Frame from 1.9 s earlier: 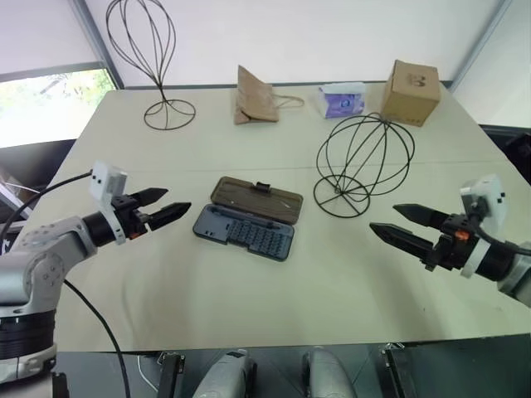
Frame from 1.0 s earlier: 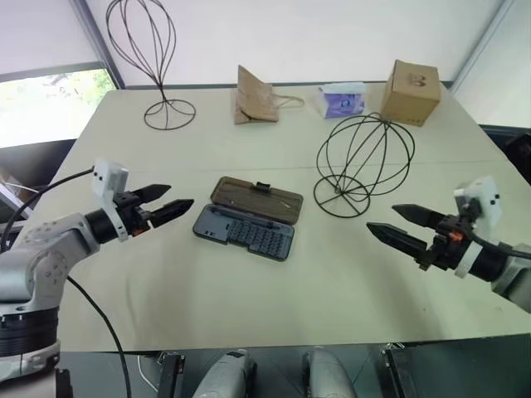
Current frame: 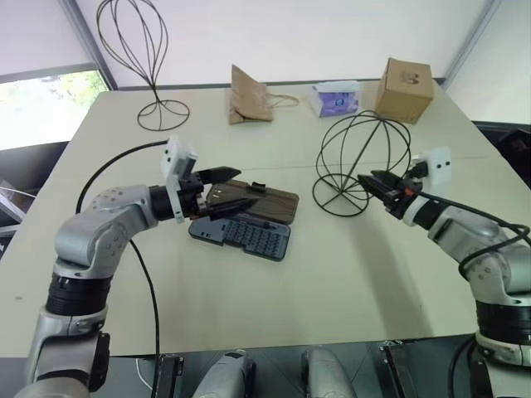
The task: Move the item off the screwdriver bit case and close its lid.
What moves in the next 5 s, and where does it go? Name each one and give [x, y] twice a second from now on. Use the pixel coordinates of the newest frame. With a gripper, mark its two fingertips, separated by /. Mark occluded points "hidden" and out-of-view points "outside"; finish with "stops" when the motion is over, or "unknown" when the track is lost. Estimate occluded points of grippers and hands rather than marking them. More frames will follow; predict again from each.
black wire hat stand: [362, 163] [386, 161] [426, 147] [469, 160] [474, 159] [474, 160] [474, 166] [477, 169] [477, 169] [467, 163] [467, 163]
left gripper: [241, 172]/[258, 200] [244, 178]/[262, 206] [247, 182]/[266, 209] [250, 186]/[270, 214] [253, 187]/[273, 216] [255, 187]/[276, 215] [259, 189]/[279, 216] [253, 190]/[272, 216] [202, 180]/[222, 201] [186, 177]/[205, 199] [177, 196]/[197, 216]
right gripper: [371, 172]/[358, 176] [416, 137]/[410, 143] [469, 110]/[464, 118] [508, 133]/[502, 145] [508, 142]/[503, 152] [503, 149]/[496, 157] [507, 139]/[498, 164] [529, 148]/[490, 178] [392, 176]/[366, 200] [340, 160]/[315, 176] [291, 173]/[273, 194]

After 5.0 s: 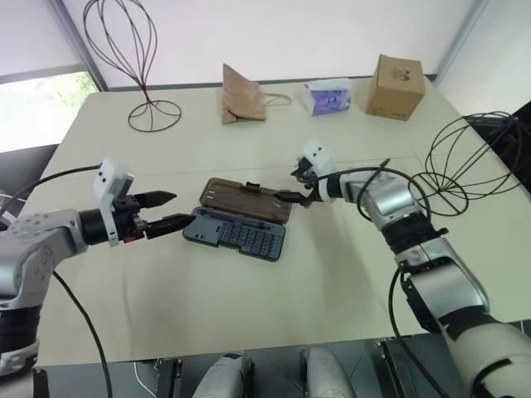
screwdriver bit case with translucent brown lid: [239, 219] [233, 211] [278, 224] [297, 245] [299, 251] [301, 251] [303, 251] [303, 251] [301, 253] [301, 251] [299, 247]
left gripper: [177, 196]/[197, 216] [177, 198]/[196, 220] [189, 208]/[208, 232] [200, 212]/[218, 237] [206, 213]/[224, 238] [242, 232]/[249, 249] [263, 263]/[264, 269] [269, 272]/[270, 276] [270, 271]/[270, 275] [272, 268]/[272, 272] [270, 257]/[270, 260]
right gripper: [291, 173]/[273, 194] [281, 187]/[276, 196] [310, 190]/[309, 196] [318, 202]/[320, 205] [321, 188]/[326, 216] [345, 170]/[333, 207] [340, 185]/[327, 223] [326, 186]/[317, 220] [314, 203]/[310, 218] [314, 206]/[313, 211] [317, 205]/[317, 209]

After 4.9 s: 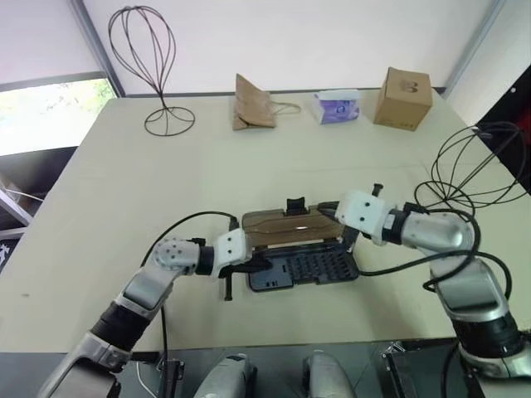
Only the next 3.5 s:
black wire hat stand: [470, 171] [475, 170] [477, 170] [477, 170] [477, 170] [477, 170] [483, 173] [483, 173]
screwdriver bit case with translucent brown lid: [300, 247] [298, 249] [297, 250] [295, 251] [295, 259] [297, 271] stops
left gripper: [272, 264]/[272, 267] [263, 230]/[263, 234] [239, 200]/[237, 204] [243, 202]/[241, 206] [256, 237]/[254, 240] [259, 280]/[256, 284] [274, 255]/[272, 258] [294, 247]/[291, 250]
right gripper: [317, 205]/[317, 209] [319, 207]/[319, 211] [319, 207]/[319, 211] [319, 203]/[316, 214] [337, 195]/[328, 219] [368, 186]/[352, 224] [336, 242]/[328, 268] [310, 286]/[307, 294]

